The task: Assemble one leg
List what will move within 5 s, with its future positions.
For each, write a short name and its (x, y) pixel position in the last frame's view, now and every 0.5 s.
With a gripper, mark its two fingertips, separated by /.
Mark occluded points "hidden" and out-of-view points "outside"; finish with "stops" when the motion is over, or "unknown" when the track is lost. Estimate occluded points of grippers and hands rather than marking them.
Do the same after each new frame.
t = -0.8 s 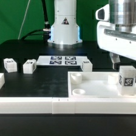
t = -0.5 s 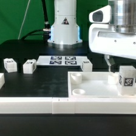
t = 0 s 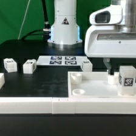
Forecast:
gripper: (115, 75)/outside (116, 76)/outside (121, 76)/(134, 76) (120, 75)/(132, 77) (123, 74)/(130, 78) (126, 73)/(128, 78) (124, 72)/(131, 81) (119, 72)/outside (114, 75)/outside (113, 77)/outside (120, 77)/(134, 77)

